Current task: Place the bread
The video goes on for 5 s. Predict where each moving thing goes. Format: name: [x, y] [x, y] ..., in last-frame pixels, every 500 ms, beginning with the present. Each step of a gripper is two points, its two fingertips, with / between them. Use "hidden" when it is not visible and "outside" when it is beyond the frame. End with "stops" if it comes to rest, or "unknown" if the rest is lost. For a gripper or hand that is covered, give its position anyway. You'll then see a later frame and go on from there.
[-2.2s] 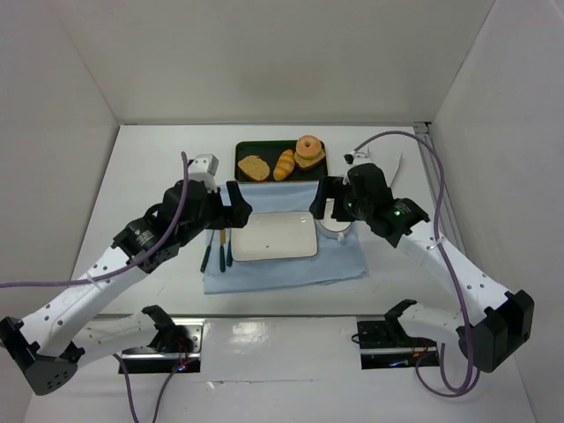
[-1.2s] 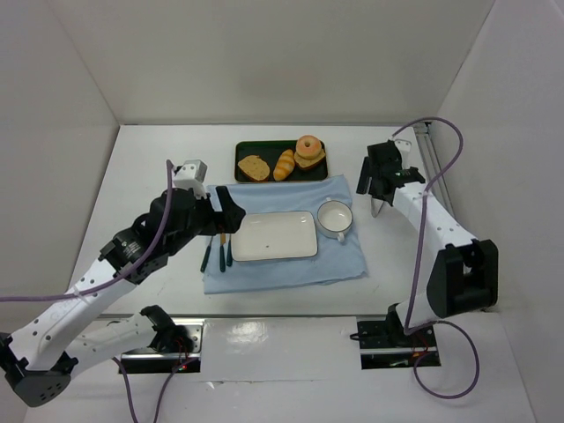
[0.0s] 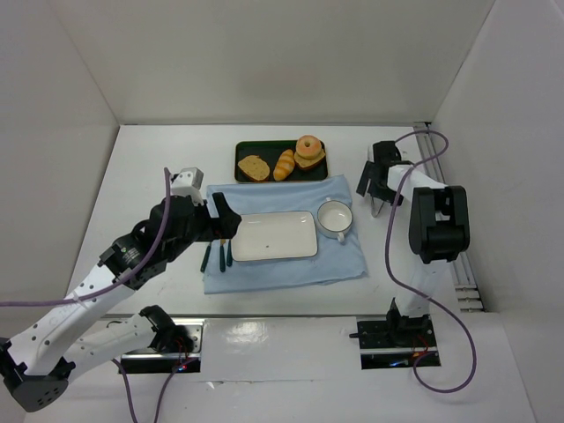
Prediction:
metal tongs: [382, 178] [382, 178] [382, 176] [381, 168] [380, 144] [371, 130] [358, 145] [349, 151] [340, 149] [334, 148] [330, 150]
robot's left gripper: [210, 217]/[240, 216] [210, 218]/[240, 217] [209, 219]/[239, 218] [209, 219]/[240, 218] [211, 218]/[241, 217] [215, 212]/[246, 212] [217, 206]/[248, 208] [216, 205]/[247, 206] [211, 203]/[242, 205] [209, 207]/[240, 208] [209, 208]/[240, 208]
robot's right gripper: [366, 195]/[392, 203] [372, 187]/[396, 197] [372, 183]/[390, 191] [371, 182]/[388, 189] [377, 142]/[395, 151] [360, 131]/[380, 138] [351, 152]/[372, 157] [341, 160]/[360, 165] [333, 149]/[351, 153] [327, 153]/[344, 156] [325, 154]/[341, 158]

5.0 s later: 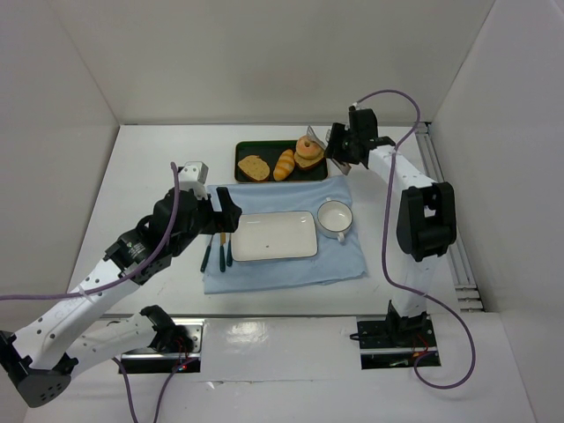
orange bagel: [308, 146] [308, 146] [307, 148] [308, 146] [307, 137] [290, 181] [274, 224] [269, 234] stops
metal tongs: [330, 149] [327, 157] [326, 159] [329, 155] [333, 152] [322, 193] [307, 231] [300, 240] [298, 238] [298, 237] [296, 225]
robot's left gripper: [209, 208]/[240, 208] [209, 207]/[240, 208] [210, 208]/[241, 208] [211, 207]/[242, 208] [213, 206]/[244, 207] [213, 196]/[246, 197] [208, 188]/[241, 188] [202, 190]/[236, 190] stops
robot's right gripper: [325, 154]/[341, 158] [322, 161]/[338, 165] [324, 165]/[333, 168] [326, 159]/[336, 161] [333, 151]/[343, 153] [320, 202]/[331, 201] [310, 247]/[320, 244] [299, 247]/[309, 244] [299, 244]/[309, 242] [296, 245]/[312, 241] [292, 235]/[308, 231]

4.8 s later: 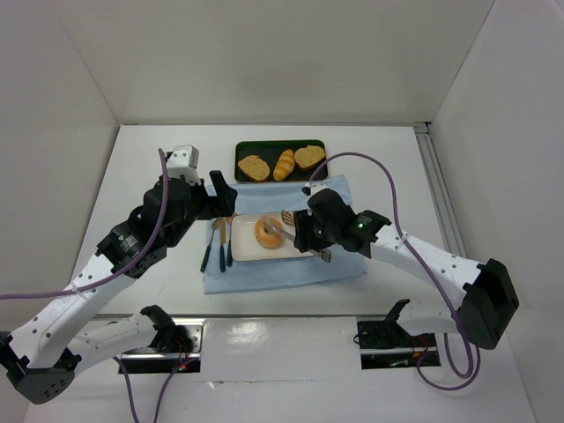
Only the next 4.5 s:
metal tongs: [297, 235] [310, 207] [356, 179] [369, 171] [373, 185] [374, 200] [376, 200] [377, 196] stops
robot's right gripper: [295, 243]/[311, 239] [297, 211]/[315, 207] [355, 181]/[372, 184] [363, 173]/[379, 178] [368, 191]/[384, 194] [367, 209]/[383, 212] [369, 211]/[385, 214] [366, 205]/[388, 209] [372, 188]/[400, 192] [345, 151]/[376, 154]

